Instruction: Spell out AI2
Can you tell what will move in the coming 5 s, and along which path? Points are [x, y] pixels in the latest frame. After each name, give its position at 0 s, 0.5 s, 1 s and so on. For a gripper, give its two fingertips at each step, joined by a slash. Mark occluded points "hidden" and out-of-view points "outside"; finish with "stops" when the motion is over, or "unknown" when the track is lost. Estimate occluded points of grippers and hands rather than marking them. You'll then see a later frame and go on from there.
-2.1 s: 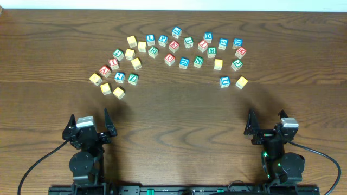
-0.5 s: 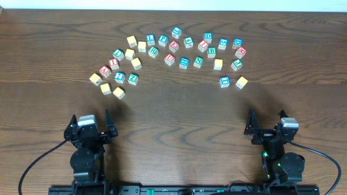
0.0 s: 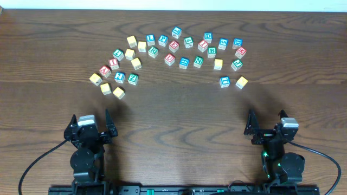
robot's left gripper: [77, 115]/[106, 110] [77, 115]/[106, 110] [81, 112]/[110, 109] [80, 90]/[111, 90] [82, 64]/[114, 67] [90, 58]/[118, 61] [89, 50]/[113, 56] [90, 63]/[105, 68] [97, 65]/[109, 70] [100, 68]/[110, 72] [102, 70]/[109, 72]
robot's right gripper: [251, 110]/[279, 110] [252, 109]/[280, 111] [250, 110]/[279, 109] [259, 102]/[293, 100] [260, 82]/[294, 80] [250, 69]/[280, 69] [247, 69]/[276, 69] stops

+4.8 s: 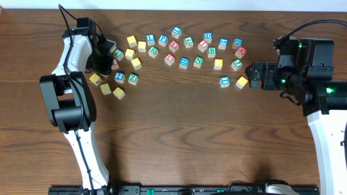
red letter A block: [105, 71] [105, 71] hidden hidden hidden [159, 91] stops
robot's left gripper: [102, 70]/[109, 72] [102, 69]/[108, 71] [97, 45]/[105, 46] [141, 66]/[148, 67] [156, 82]/[163, 83] [157, 89]/[163, 90] [158, 88]/[165, 88] [157, 89]/[166, 89] [151, 88]/[166, 89] [113, 53]/[133, 51] [103, 55]/[123, 52]
robot's right gripper: [247, 70]/[276, 70] [247, 69]/[276, 68] [247, 67]/[276, 67] [247, 68]/[276, 67] [247, 68]/[276, 67] [247, 68]/[276, 68] [247, 68]/[276, 68] [247, 69]/[276, 69] [247, 66]/[276, 66] [232, 42]/[256, 44] [194, 19]/[211, 23]

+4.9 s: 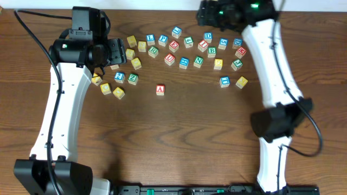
red letter I block: [203, 46] [203, 46] [203, 46] [203, 46] [202, 46] hidden hidden hidden [188, 73] [175, 87] [174, 89]
robot's right gripper: [197, 16]/[215, 19] [197, 32]/[208, 37] [199, 39]/[208, 43] [198, 39]/[207, 43] [200, 41]/[206, 44] [201, 43]/[207, 44] [203, 39]/[208, 39] [214, 37]/[220, 37] [183, 75]/[188, 74] [172, 86]/[177, 86] [172, 88]/[177, 88]

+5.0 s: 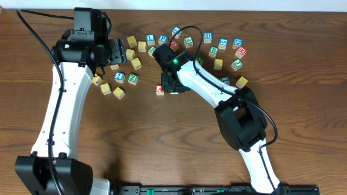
robot's left gripper: [102, 54]/[122, 51] [102, 54]/[122, 51] [102, 54]/[122, 51] [107, 60]/[126, 58] [111, 68]/[124, 68] [116, 73]/[127, 74] [114, 73]/[125, 74] [115, 75]/[124, 76] [117, 78]/[124, 79] [116, 63]/[124, 64] [178, 76]/[185, 78]
robot's right gripper: [172, 88]/[177, 88] [166, 91]/[175, 91] [168, 92]/[178, 91] [177, 74]/[191, 74] [181, 74]/[195, 74] [181, 74]/[196, 74] [180, 74]/[196, 74] [181, 74]/[196, 74] [184, 72]/[200, 72] [202, 61]/[217, 64] [233, 53]/[248, 58]

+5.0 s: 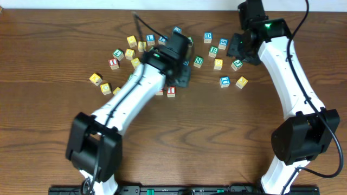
robot's left gripper: [178, 76]/[185, 78] [187, 91]/[194, 92] [183, 88]/[192, 90] [177, 79]/[187, 80] [147, 72]/[149, 72] [139, 89]/[140, 89] [148, 95]/[149, 95] [150, 95]/[151, 95] [152, 94]/[152, 94] [155, 95]/[156, 96] [155, 95]/[156, 96]
robot's right gripper: [233, 53]/[248, 58] [236, 57]/[250, 62] [236, 58]/[251, 63] [235, 58]/[251, 63] [211, 72]/[220, 74] [204, 83]/[204, 83] [199, 87]/[199, 87] [194, 91]/[194, 91] [193, 90]/[193, 90] [188, 91]/[189, 91] [184, 90]/[186, 90]

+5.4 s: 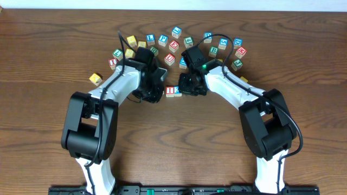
robot's left gripper: [158, 99]/[159, 99] [157, 100]/[158, 100] [152, 88]/[153, 89] [156, 83]/[157, 83] [161, 85]/[162, 85] [150, 75]/[151, 75] [149, 94]/[150, 94] [157, 98]/[158, 98] [159, 99]/[160, 99] stops

